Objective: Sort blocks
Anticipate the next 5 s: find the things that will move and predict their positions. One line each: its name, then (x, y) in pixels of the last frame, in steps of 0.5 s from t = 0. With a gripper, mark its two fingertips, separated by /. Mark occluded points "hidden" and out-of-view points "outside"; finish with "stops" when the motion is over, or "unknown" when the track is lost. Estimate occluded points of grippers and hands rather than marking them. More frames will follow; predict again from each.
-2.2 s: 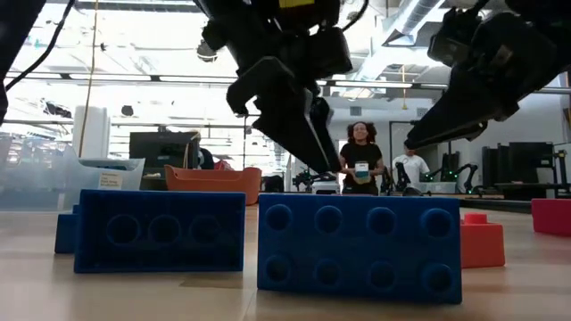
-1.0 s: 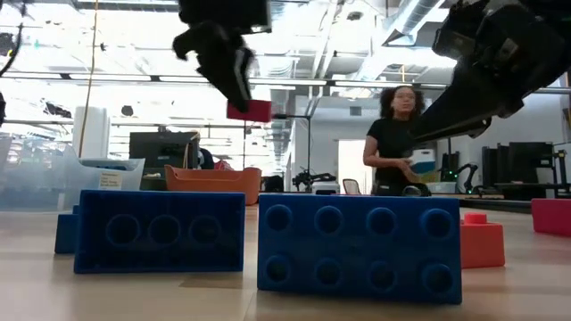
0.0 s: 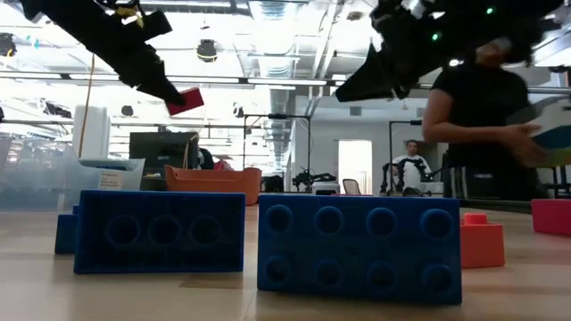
red toy brick: (185, 101) (203, 110) (190, 113) (178, 113) (169, 112) (170, 107) (172, 103) hidden hidden hidden hidden
robot's left gripper: (183, 98)/(185, 100) (199, 108)/(203, 110) (187, 111)/(191, 114) (172, 116)/(177, 119) (167, 109)/(173, 111) (178, 86)/(184, 89) (176, 97)/(184, 96) (133, 152)/(144, 151) (139, 154)/(154, 155) (175, 119)/(187, 121) (205, 101)/(211, 98)
robot's right gripper: (335, 98)/(339, 101) (325, 132)/(327, 134) (321, 111)/(323, 113) (310, 87)/(312, 89) (309, 89)/(310, 93) (319, 95)/(321, 93) (322, 94)/(326, 99) (318, 81)/(322, 86) (323, 92)/(326, 96) (330, 111)/(331, 113) (366, 119)/(365, 122)

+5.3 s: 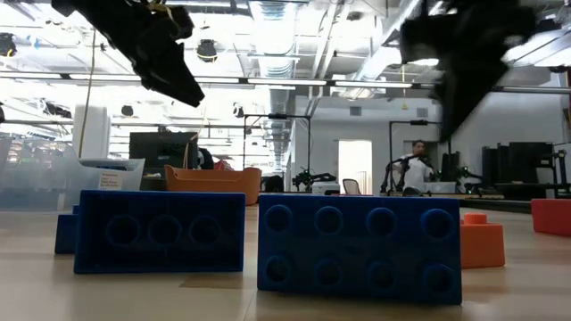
red toy brick: (556, 218) (556, 218) (556, 218) (556, 218) (478, 155) (400, 93) (297, 11) (221, 4) (210, 3) (184, 62) (153, 137)
robot's left gripper: (198, 103)/(202, 97) (200, 98)/(203, 94) (191, 102)/(191, 100) (179, 112)/(178, 111) (178, 113)/(177, 112) (225, 71)/(219, 65) (238, 28)/(225, 11) (239, 23)/(229, 4) (238, 19)/(233, 11) (191, 104)/(194, 104) (132, 158)/(137, 162)
robot's right gripper: (454, 137)/(447, 145) (525, 144)/(538, 151) (542, 204)/(561, 197) (550, 221)/(569, 214) (552, 235)/(561, 231) (374, 78)/(383, 82) outside outside outside (286, 1)/(297, 16) (316, 20)/(327, 35)

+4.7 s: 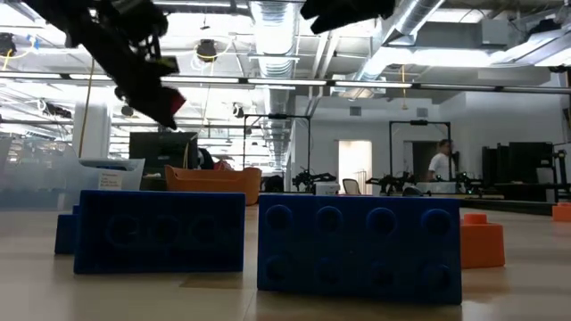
red toy brick: (170, 102) (141, 160) hidden hidden hidden hidden hidden hidden hidden hidden hidden
wooden block: hidden hidden hidden hidden hidden hidden hidden (381, 190) (340, 141) (284, 95) (262, 75)
robot's left gripper: (168, 125)/(174, 128) (125, 158)/(135, 168) (150, 135)/(164, 139) (176, 122)/(182, 120) (183, 114)/(184, 109) (185, 113)/(187, 107) (184, 113)/(186, 108) (188, 111)/(184, 104) (215, 74)/(196, 73) (253, 72)/(234, 85) (257, 68)/(239, 82)
robot's right gripper: (302, 17)/(313, 31) (332, 14)/(342, 31) (449, 109)/(460, 108) (434, 156)/(441, 151) (406, 174)/(412, 172) (384, 174)/(395, 172) (390, 211)/(401, 206) (392, 209)/(395, 209) (344, 136)/(345, 139) (293, 100)/(293, 107) (270, 72)/(271, 80)

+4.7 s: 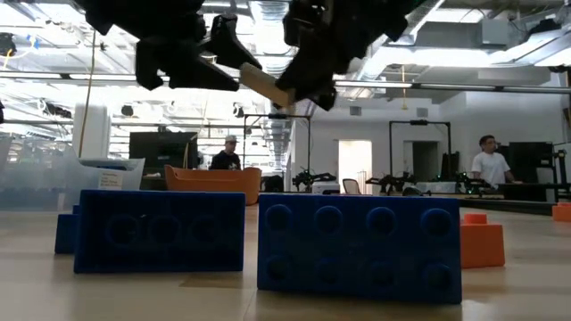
wooden block: (266, 86) (259, 68) (229, 80) (150, 90) hidden hidden hidden hidden hidden hidden hidden
robot's left gripper: (258, 69)/(237, 85) (258, 61)/(248, 70) (239, 73)/(236, 74) (45, 73)/(34, 66) outside outside (98, 80)/(70, 72) (153, 67)/(144, 78) (157, 73)/(152, 83) (155, 78)/(147, 87) (155, 78)/(148, 87)
robot's right gripper: (276, 87)/(276, 94) (269, 69)/(269, 77) (276, 68)/(277, 89) (287, 93)/(289, 111) (297, 109)/(300, 124) (357, 134)/(360, 141) (390, 161)/(392, 158) (369, 169)/(370, 166) (358, 192)/(360, 191) (363, 201)/(365, 199) (370, 208)/(370, 207)

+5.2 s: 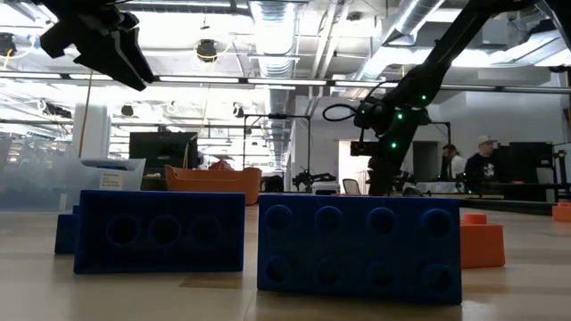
wooden block: hidden (327, 118) (303, 93) (280, 90) (242, 90) (137, 78) (32, 65) hidden hidden hidden hidden
robot's left gripper: (154, 80)/(146, 87) (176, 66)/(167, 75) (225, 60)/(218, 77) (258, 77)/(249, 99) (265, 89)/(262, 97) (244, 109)/(242, 113) (53, 72)/(38, 62) outside outside outside outside
robot's right gripper: (367, 205)/(368, 204) (334, 133)/(334, 134) (302, 89)/(302, 92) (276, 98)/(276, 101) (263, 90)/(265, 94) (298, 79)/(301, 93) (326, 96)/(331, 103) (359, 130)/(361, 135) outside/(324, 40) (360, 115)/(336, 151) (401, 129)/(372, 153)

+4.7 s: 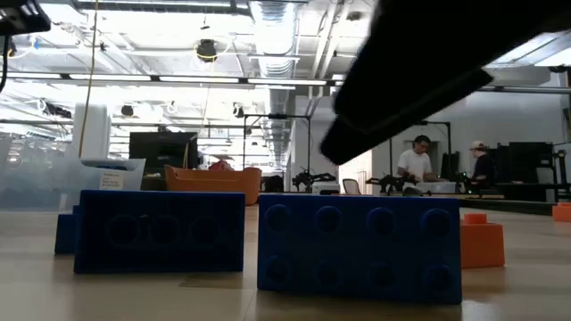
blue toy brick: (360, 248) (360, 248) (360, 243) (362, 236) (350, 187) (316, 120) (283, 121) (261, 121) (244, 106) (227, 84) (215, 68)
long orange toy brick: (448, 239) (448, 239) (448, 239) (448, 239) (443, 236) (435, 233) stops
robot's left gripper: outside outside outside outside (64, 47)/(43, 34) (145, 44)/(140, 43) (166, 63)/(162, 67) (167, 93)/(160, 97) (199, 98)/(193, 99) (211, 90)/(204, 92) (224, 64)/(216, 65)
robot's right gripper: (364, 113)/(343, 150) (417, 194)/(386, 193) (448, 278)/(403, 249) (370, 290)/(356, 269) (366, 185)/(362, 179) (324, 134)/(325, 128) (287, 135)/(288, 129) (268, 134)/(270, 130) (248, 116)/(250, 113) (231, 96)/(234, 93) (218, 80)/(222, 78)

